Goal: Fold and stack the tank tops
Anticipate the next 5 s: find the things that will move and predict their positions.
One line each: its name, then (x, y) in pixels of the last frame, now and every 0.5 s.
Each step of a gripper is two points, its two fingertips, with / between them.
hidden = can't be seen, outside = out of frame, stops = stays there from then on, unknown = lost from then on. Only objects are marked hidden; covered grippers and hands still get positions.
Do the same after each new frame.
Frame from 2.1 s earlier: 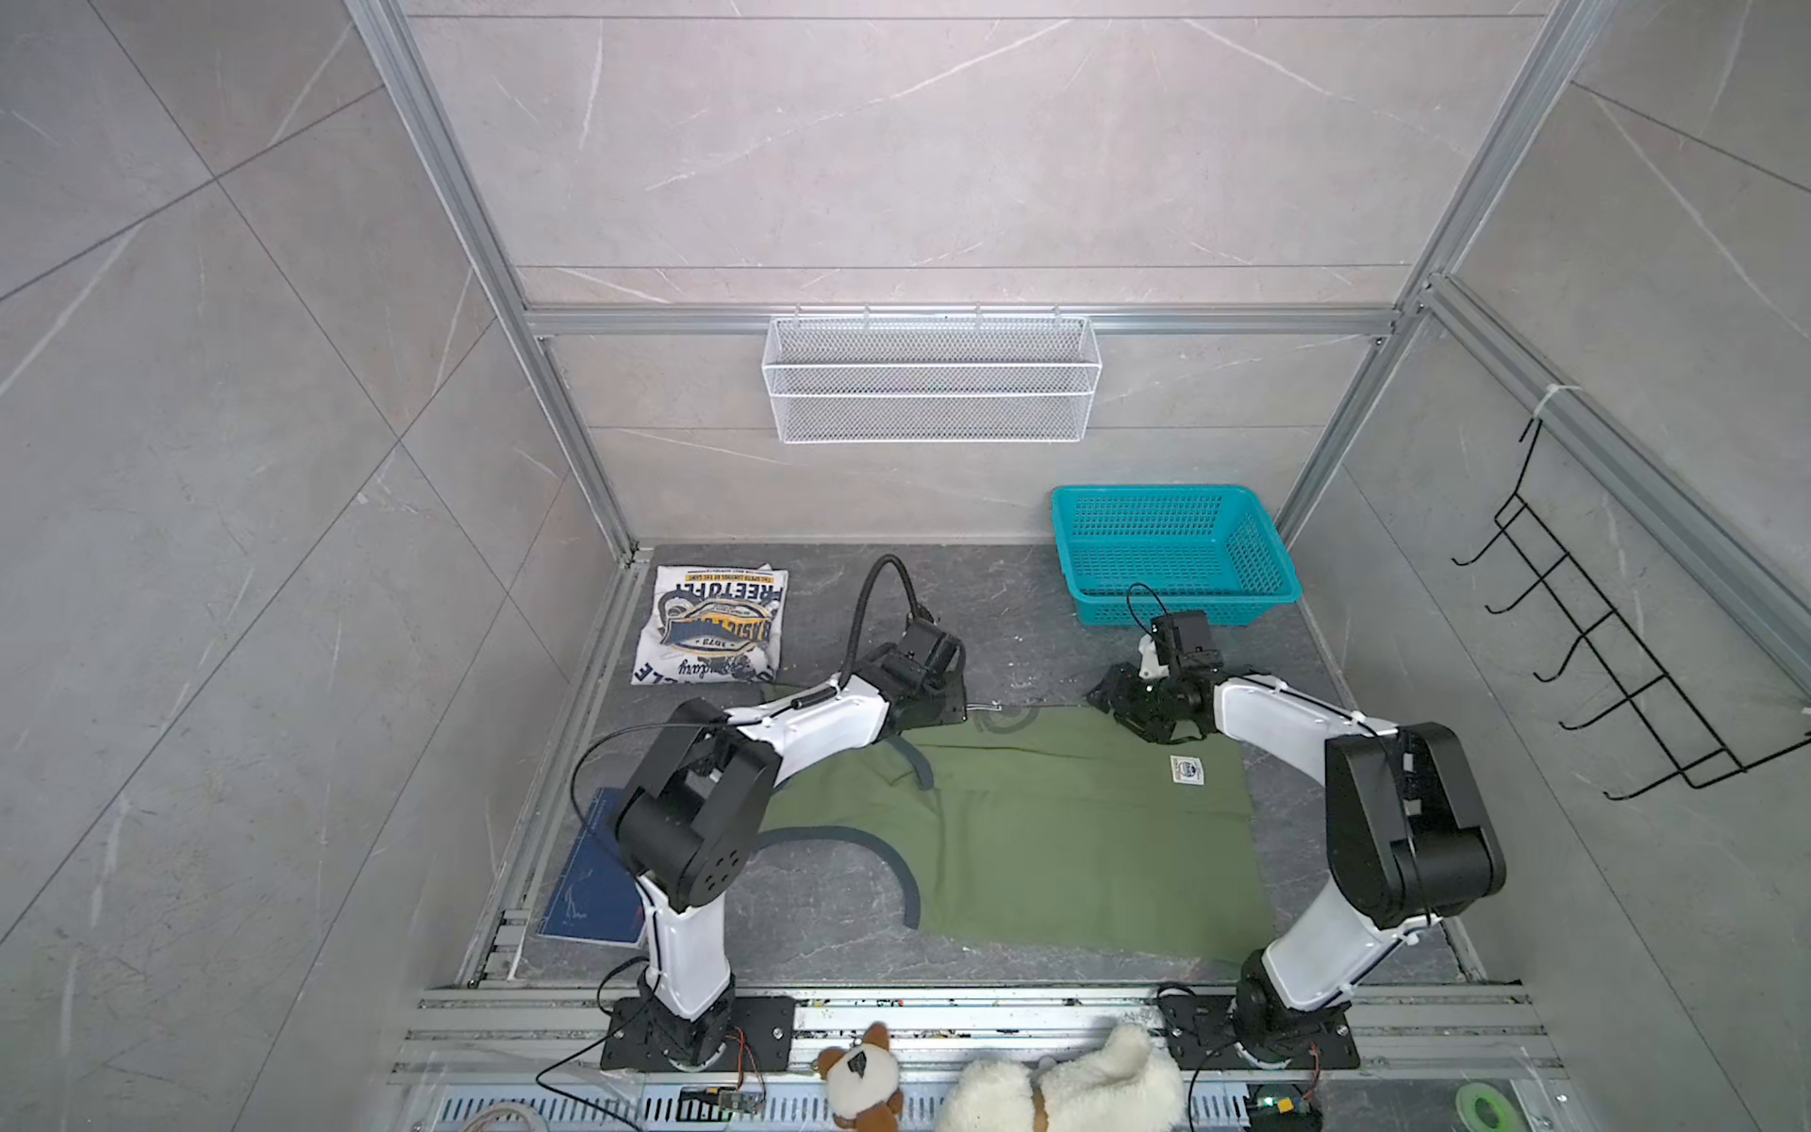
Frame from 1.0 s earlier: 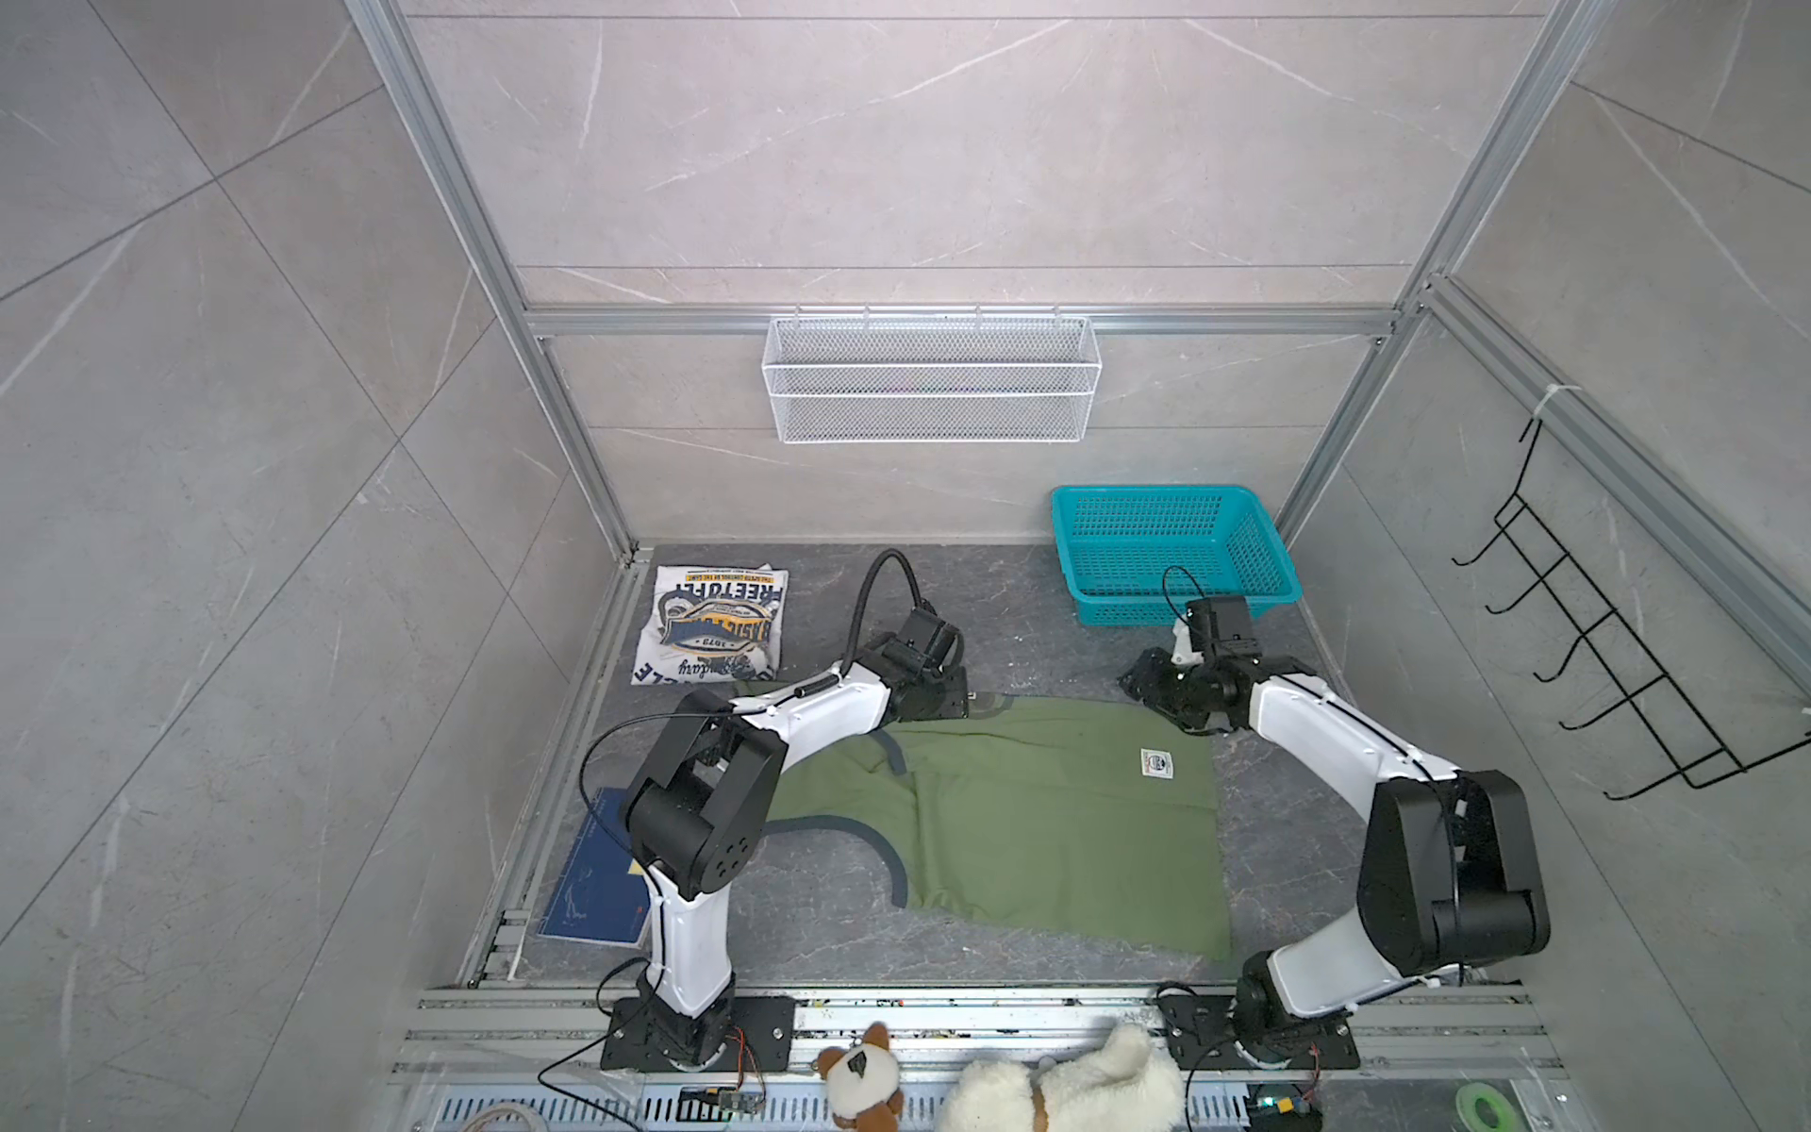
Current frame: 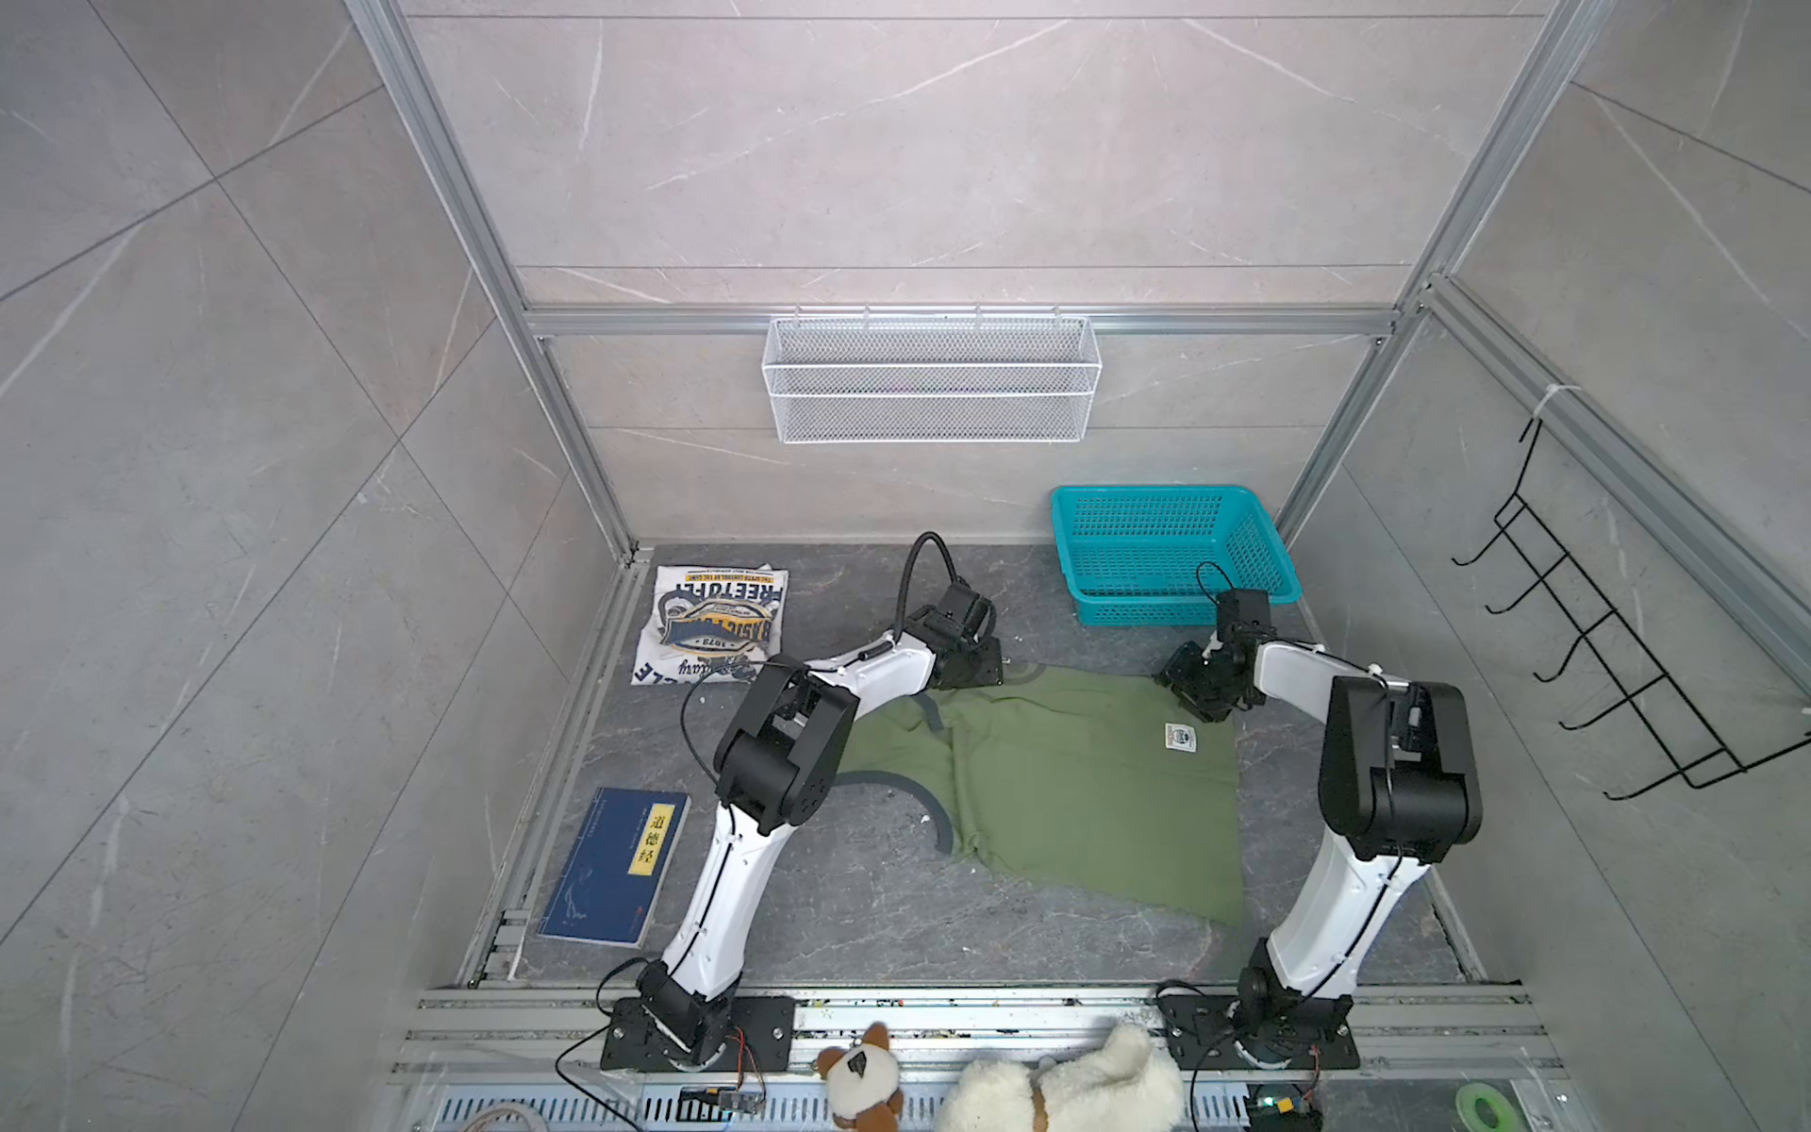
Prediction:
green tank top: (1038, 781) (1034, 777) (1030, 773) (1030, 773) (1030, 773) (1030, 773) (1030, 773) (1029, 771) (1026, 760) (1028, 735) (1025, 726)
robot's left gripper: (978, 666)/(1009, 662) (953, 688)/(996, 689) (921, 840)/(950, 843) (941, 826)/(967, 826) (942, 834)/(955, 834) (919, 821)/(921, 821) (910, 809)/(911, 808) (910, 804)/(911, 804) (910, 801)/(911, 801) (936, 747)/(937, 746) (937, 682)/(938, 682)
robot's right gripper: (1157, 680)/(1181, 702) (1175, 670)/(1204, 692) (1154, 772)/(1186, 791) (1157, 799)/(1191, 819) (1185, 818)/(1220, 844) (1177, 872)/(1209, 902) (1163, 891)/(1195, 918) (1157, 888)/(1173, 901) (1180, 859)/(1181, 859) (1183, 785)/(1186, 786) (1167, 722)/(1172, 724)

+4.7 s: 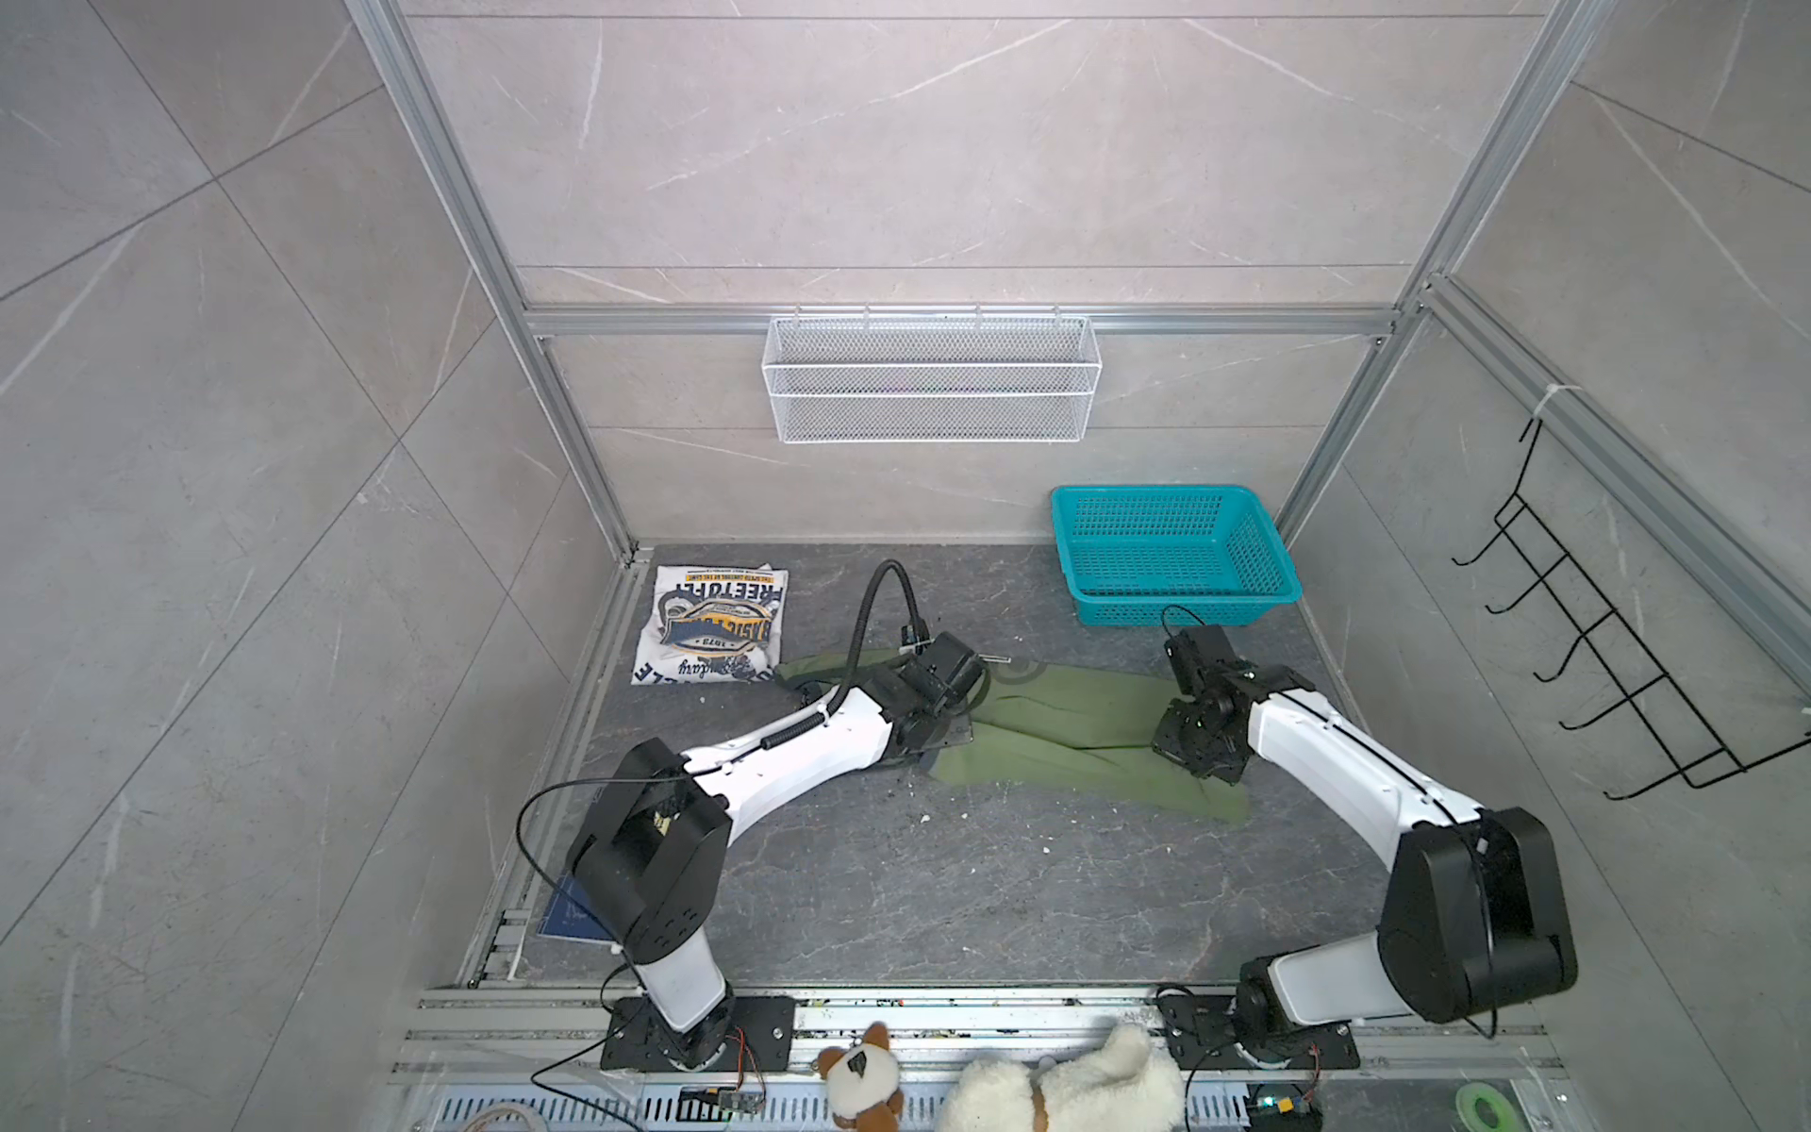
robot's left gripper: (941, 716)/(942, 716) (937, 671)/(937, 671) (903, 672)/(939, 667) (906, 685)/(951, 682) (913, 678)/(947, 674) (930, 679)/(945, 678) (937, 673)/(941, 673) (942, 662)/(943, 662) (958, 637)/(958, 637) (909, 657)/(941, 653) (900, 689)/(935, 686)
robot's right gripper: (1184, 758)/(1188, 760) (1170, 715)/(1177, 719) (1165, 703)/(1199, 717) (1196, 712)/(1241, 740) (1206, 692)/(1242, 722) (1203, 694)/(1225, 713) (1212, 704)/(1215, 706) (1238, 691)/(1239, 692) (1245, 708)/(1246, 708) (1225, 686)/(1256, 711) (1151, 715)/(1181, 738)

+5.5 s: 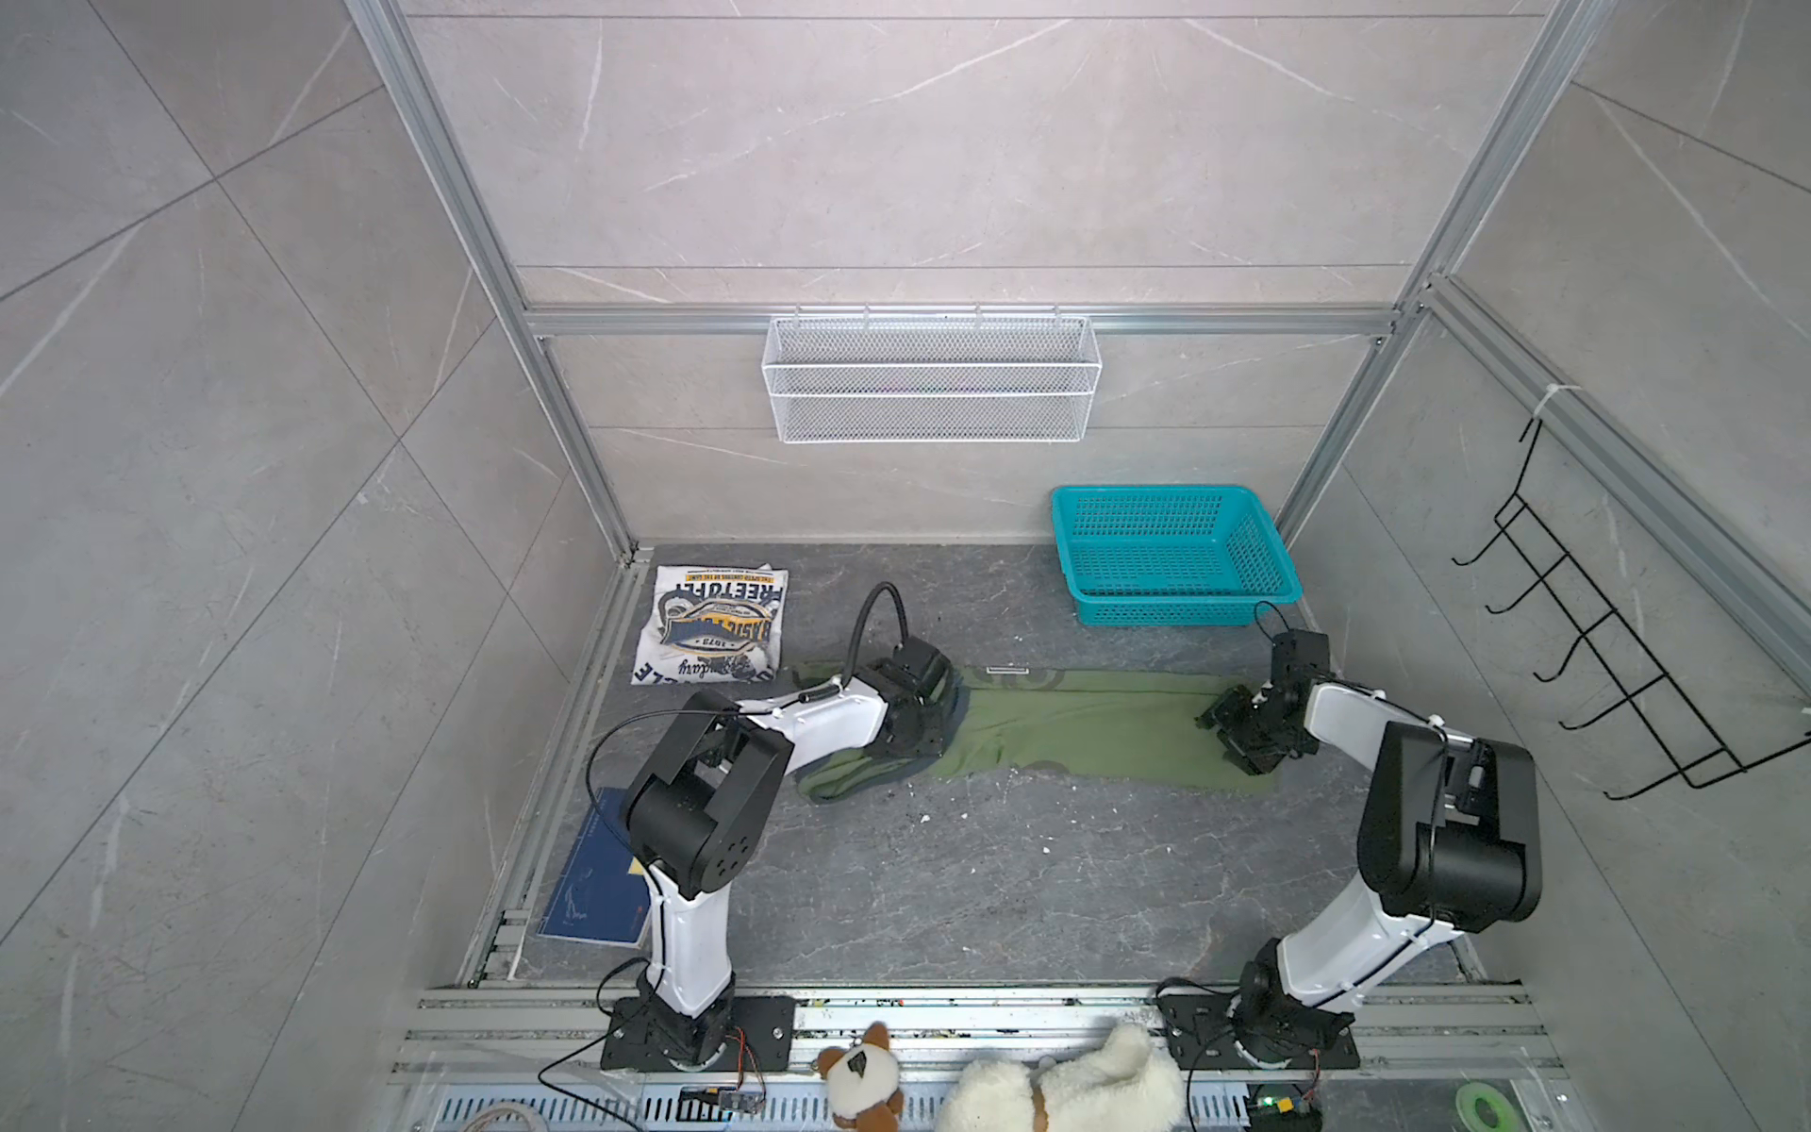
green tank top: (1038, 730) (1056, 758) (1066, 775) (1064, 775) stops
robot's left gripper: (908, 739)/(942, 737) (927, 808)/(970, 814) (885, 892)/(924, 907) (890, 915)/(903, 920) (865, 866)/(867, 867) (836, 840)/(840, 841) (809, 834)/(817, 836) (791, 815)/(832, 817) (805, 847)/(840, 834) (822, 834)/(836, 828) (801, 805)/(802, 805)
robot's right gripper: (1199, 726)/(1226, 755) (1241, 731)/(1266, 762) (1238, 732)/(1263, 763) (1238, 732)/(1263, 763) (1240, 733)/(1265, 764) (1240, 734)/(1265, 764) (1238, 736)/(1265, 765) (1232, 719)/(1262, 746) (1223, 717)/(1252, 746) (1203, 735)/(1232, 762) (1198, 739)/(1226, 767)

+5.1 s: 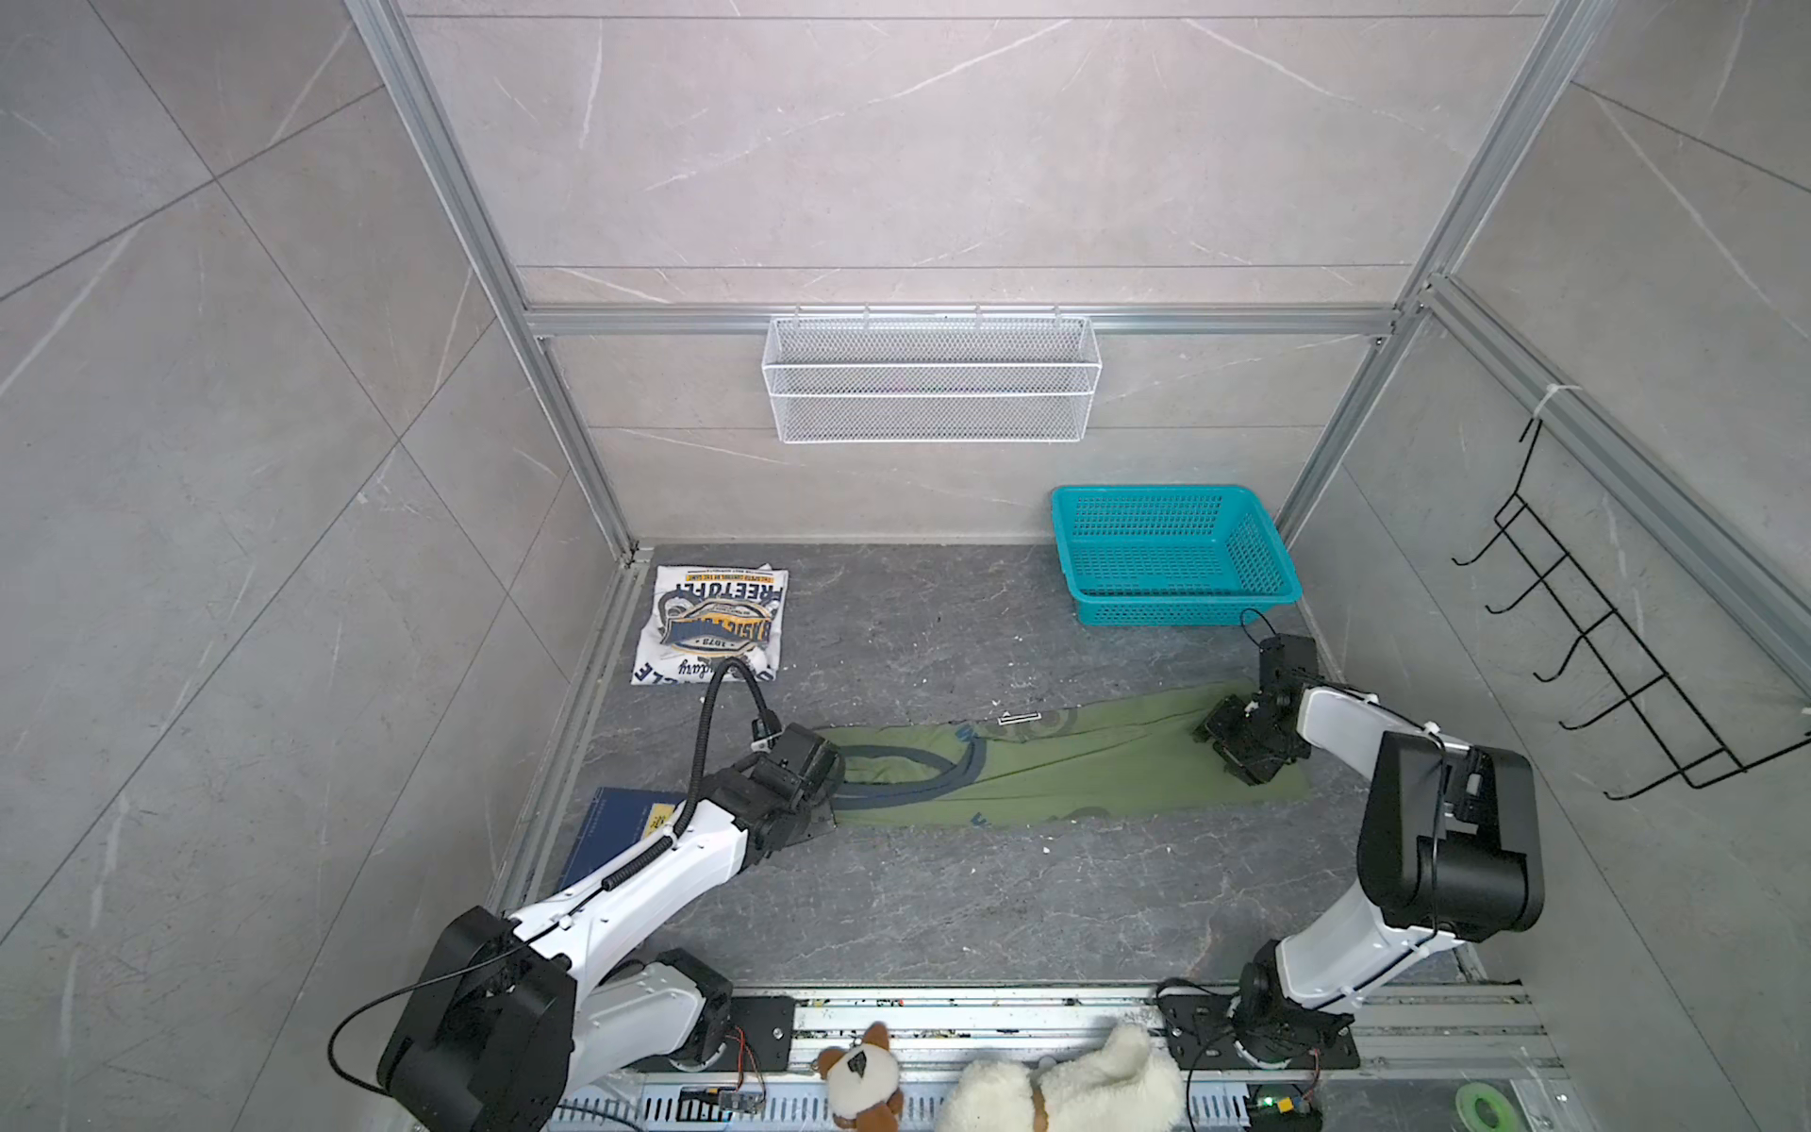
green tank top: (1061, 761) (1061, 764) (1064, 767) (1069, 761) (1075, 756) (1073, 753) (1070, 750) (1055, 739) (1018, 755) stops
robot's left gripper: (800, 807)/(801, 807) (798, 782)/(837, 773) (948, 766)/(993, 764) (905, 771)/(946, 764) (911, 696)/(950, 699) (917, 647)/(959, 647) (1002, 714)/(1041, 714) (960, 693)/(997, 691) (956, 652)/(991, 655) (974, 646)/(1009, 652) (951, 674)/(991, 674)
robot's right gripper: (1197, 739)/(1226, 767) (1204, 713)/(1235, 740) (1186, 711)/(1220, 733) (1174, 740)/(1209, 761) (1174, 771)/(1209, 797) (1178, 739)/(1217, 763) (1177, 758)/(1217, 780) (1122, 778)/(1187, 806) (1009, 843)/(1076, 854) (930, 849)/(999, 851) (1043, 838)/(1117, 838)

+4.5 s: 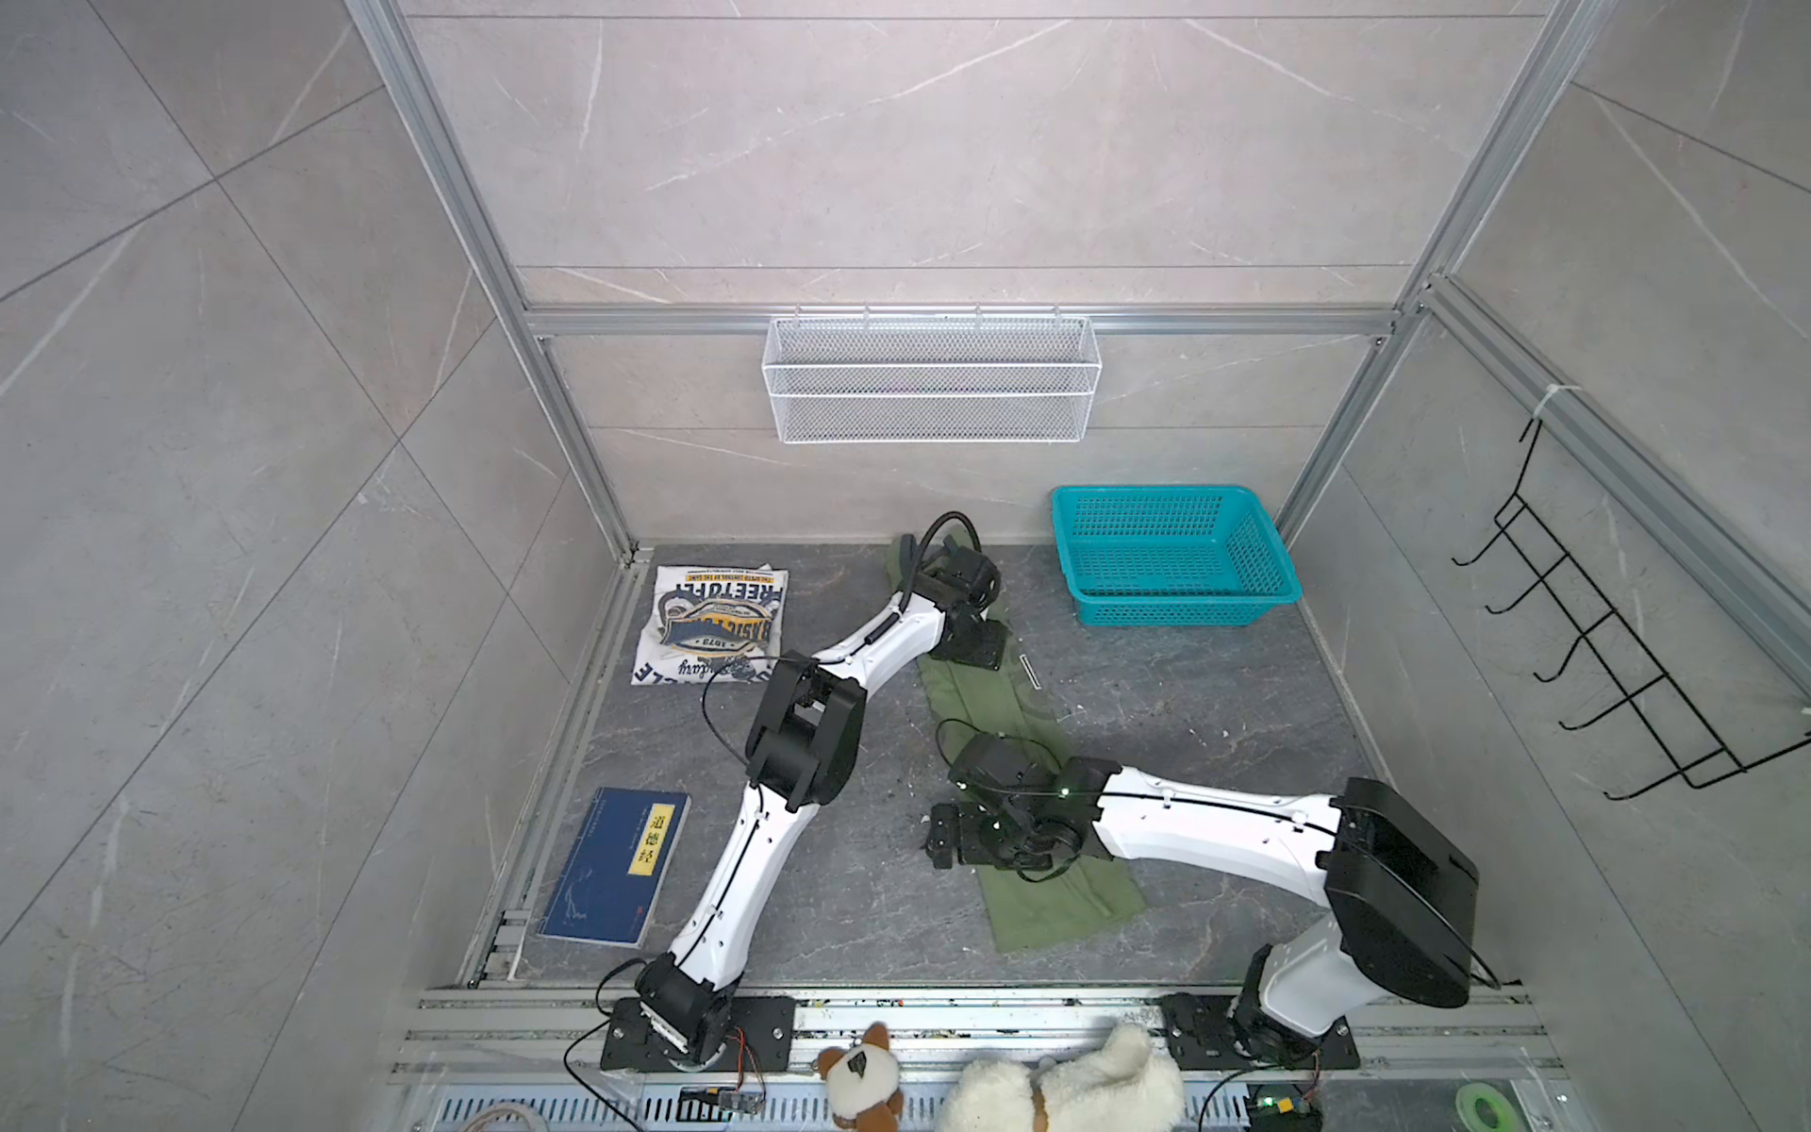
green tank top: (1013, 753) (1016, 753) (1010, 750) (979, 740) stops
robot's left gripper: (974, 646)/(1009, 652) (951, 674)/(991, 674) (980, 684)/(1016, 686) (971, 660)/(1005, 663) (995, 649)/(1028, 649) (951, 660)/(993, 661) (873, 846)/(915, 845) (902, 887)/(941, 884) (928, 894)/(949, 892) (920, 903)/(943, 900) (929, 914)/(938, 913)
robot's right gripper: (930, 849)/(998, 851) (1043, 838)/(1117, 837) (1010, 884)/(1071, 873) (952, 887)/(1013, 874) (1034, 854)/(1101, 857) (1048, 781)/(1106, 791) (1020, 871)/(1075, 873) (998, 896)/(1062, 904) (1007, 893)/(1057, 897) (1033, 902)/(1067, 908) (1036, 916)/(1059, 920)

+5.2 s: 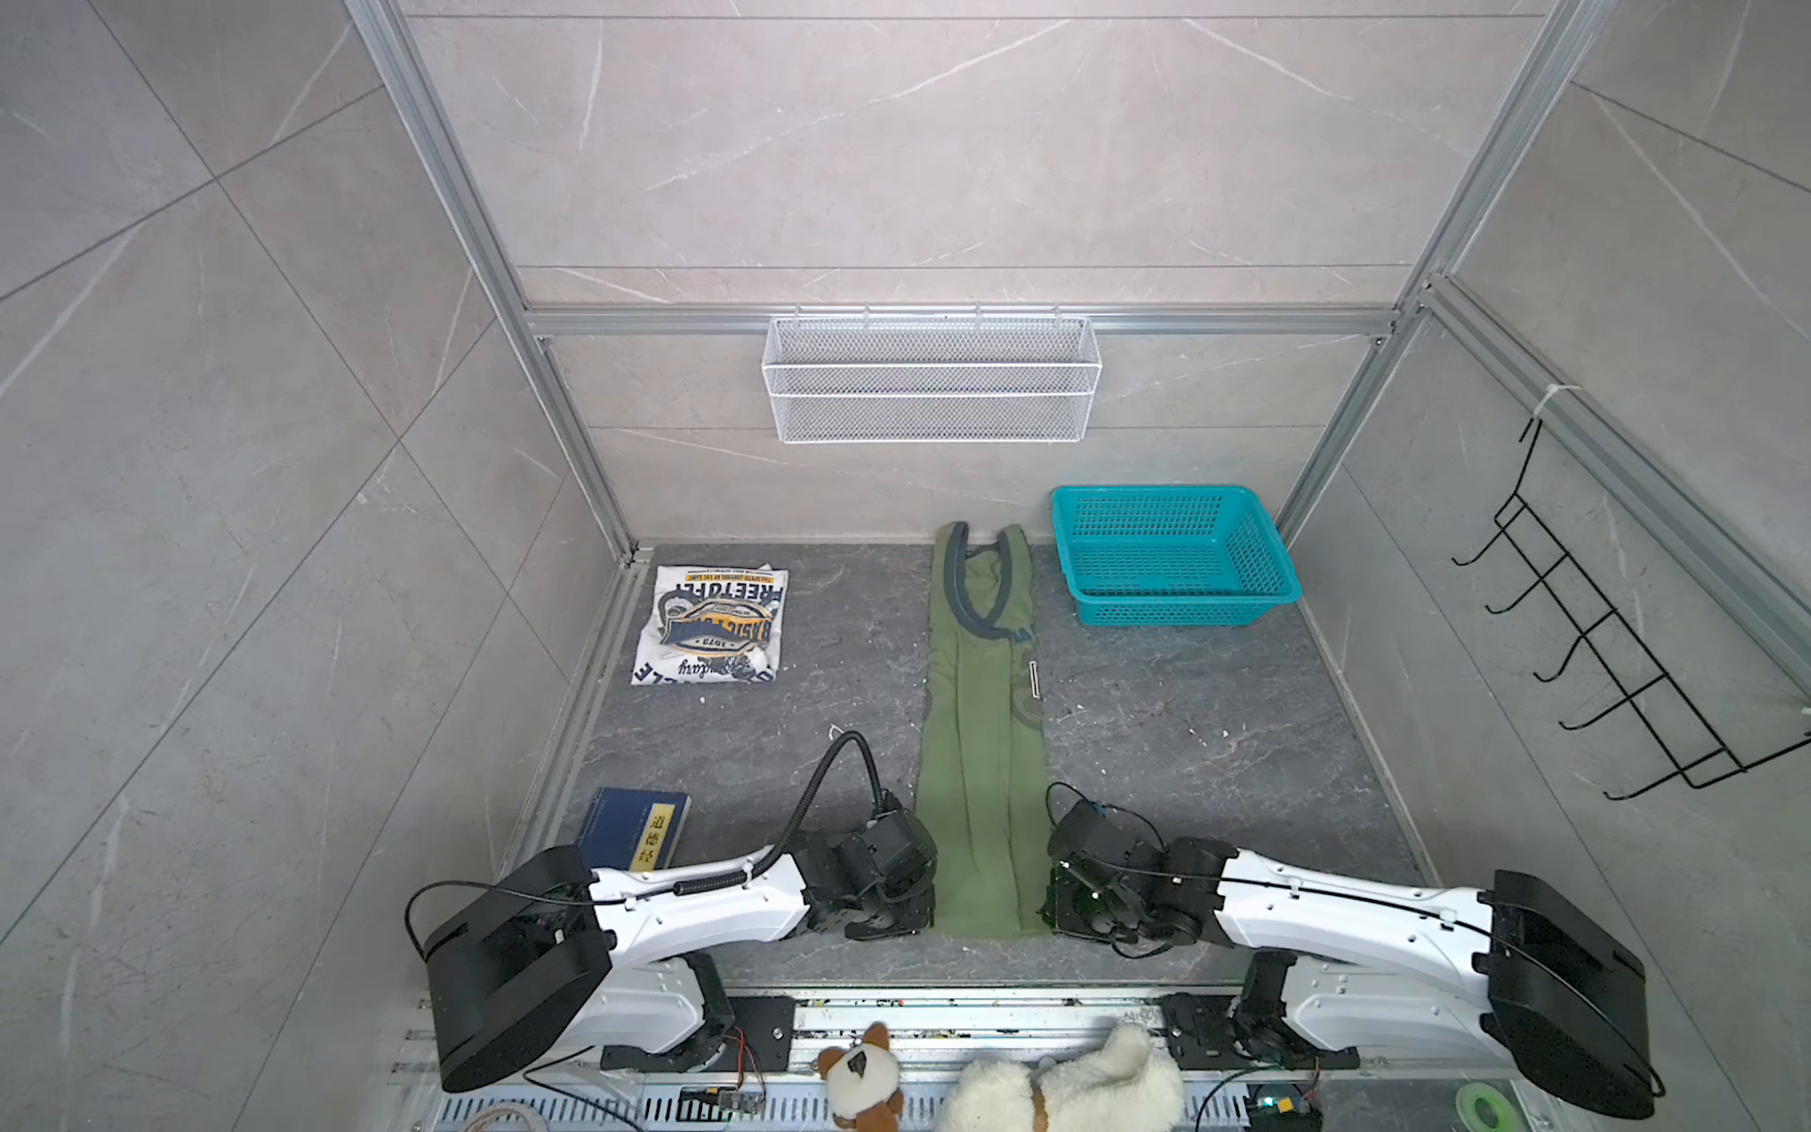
green tank top: (985, 736) (981, 686) (974, 659) (968, 646) stops
robot's left gripper: (934, 912)/(937, 911) (958, 755)/(960, 754) (947, 653)/(949, 651) (943, 659)/(947, 657) (940, 661)/(951, 655) (900, 655)/(935, 646) (913, 658)/(941, 658) (931, 652)/(946, 652) (938, 656)/(940, 656) (939, 634)/(940, 634) (948, 600)/(949, 600)
robot's right gripper: (1044, 915)/(1055, 918) (1050, 781)/(1056, 783) (1040, 662)/(1045, 664) (1018, 671)/(1047, 680) (1013, 696)/(1030, 701) (1012, 687)/(1027, 691) (1010, 680)/(1025, 684) (1010, 685)/(1018, 687) (1019, 679)/(1020, 679) (1024, 624)/(1025, 624) (1026, 608)/(1027, 608)

